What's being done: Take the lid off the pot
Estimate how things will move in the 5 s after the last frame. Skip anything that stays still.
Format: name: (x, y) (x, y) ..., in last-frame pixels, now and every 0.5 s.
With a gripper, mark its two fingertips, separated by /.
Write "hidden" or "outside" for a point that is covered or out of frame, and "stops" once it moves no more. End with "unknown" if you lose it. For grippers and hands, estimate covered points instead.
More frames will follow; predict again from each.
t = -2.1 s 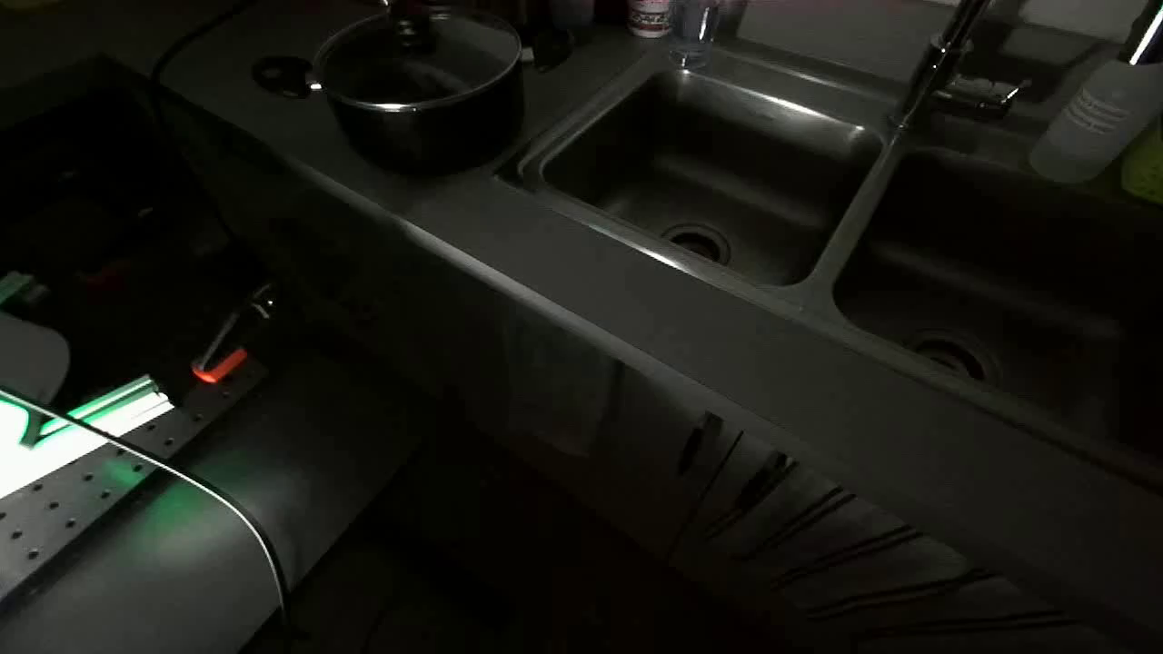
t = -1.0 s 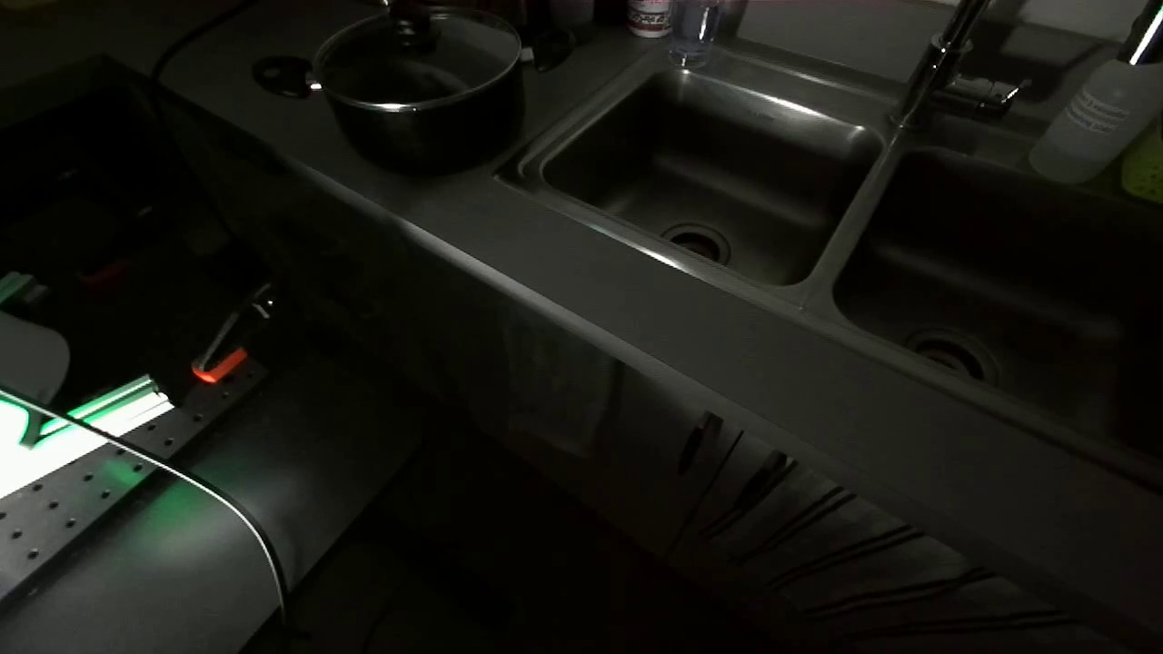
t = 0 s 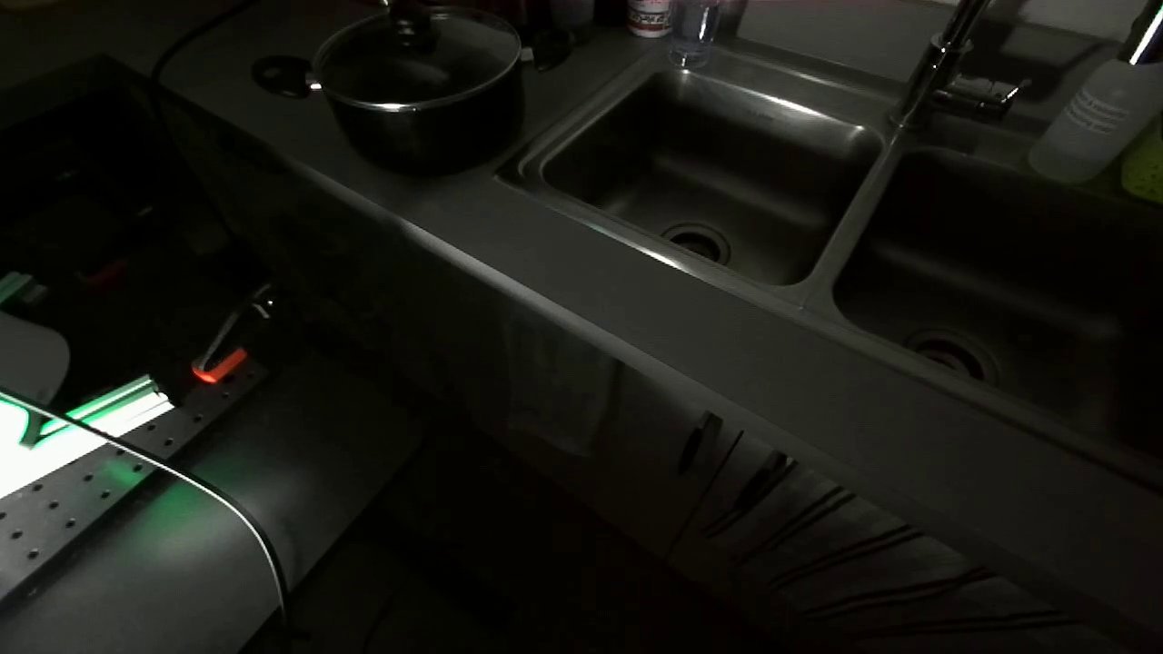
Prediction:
glass pot lid with black knob: (416, 56) (416, 56) (416, 56) (416, 56) (416, 56) (418, 56) (420, 56) (410, 41) (414, 31) (423, 24) (444, 32)

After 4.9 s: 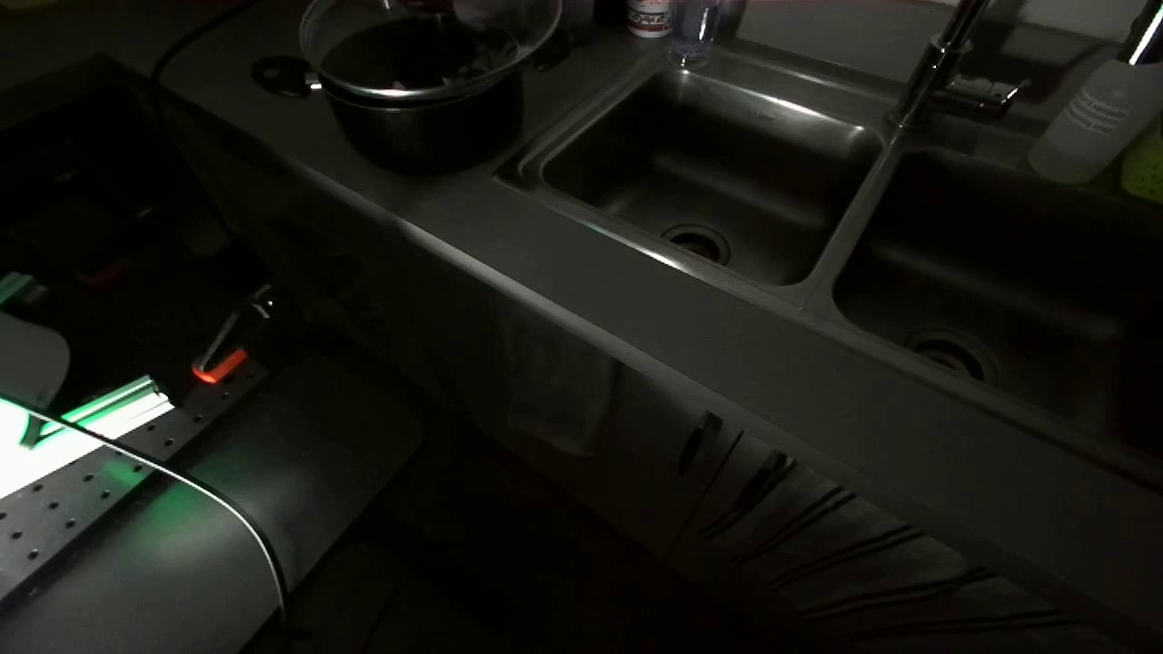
glass pot lid with black knob: (431, 18) (479, 71) (528, 123) (571, 170) (569, 188) (566, 204) (572, 216) (569, 225) stops
black robot gripper: outside outside outside (570, 158)/(574, 130) (567, 178)/(571, 152) (564, 195)/(568, 170) (569, 205)/(572, 182) (567, 216)/(571, 191) (567, 218)/(570, 192) (564, 215)/(568, 189) (555, 218)/(563, 185)

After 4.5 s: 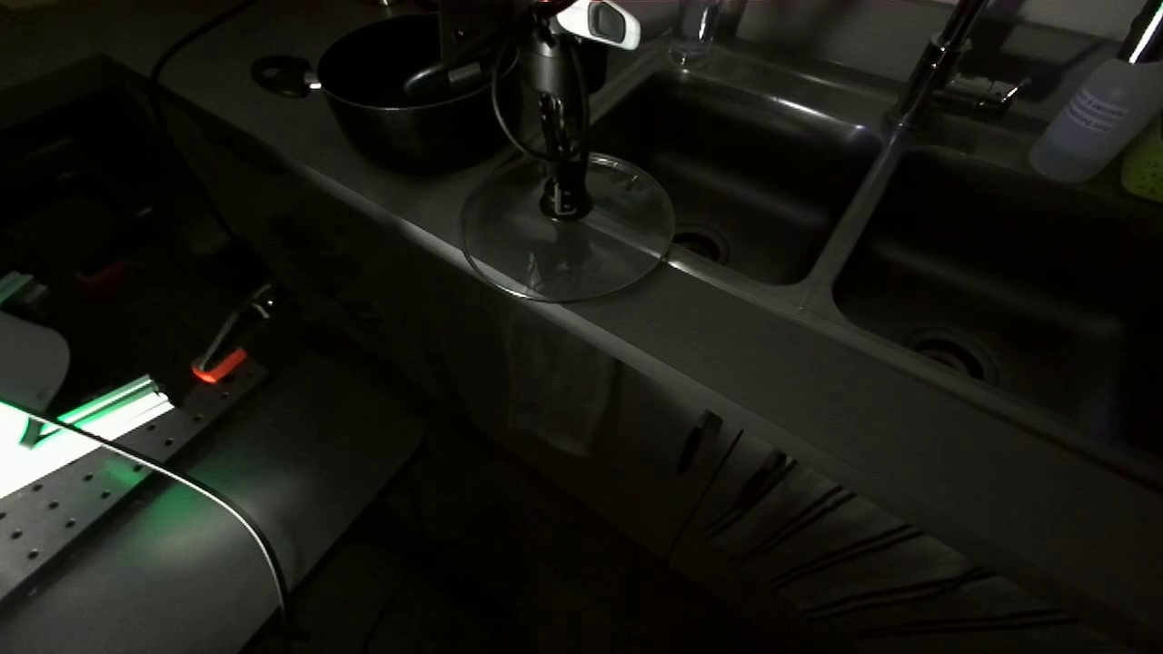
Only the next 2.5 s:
black robot gripper: (565, 214)/(569, 189) (556, 218)/(563, 185) (546, 221)/(558, 181) (523, 196)/(538, 150) (472, 114)/(488, 68) (445, 71)/(462, 24)

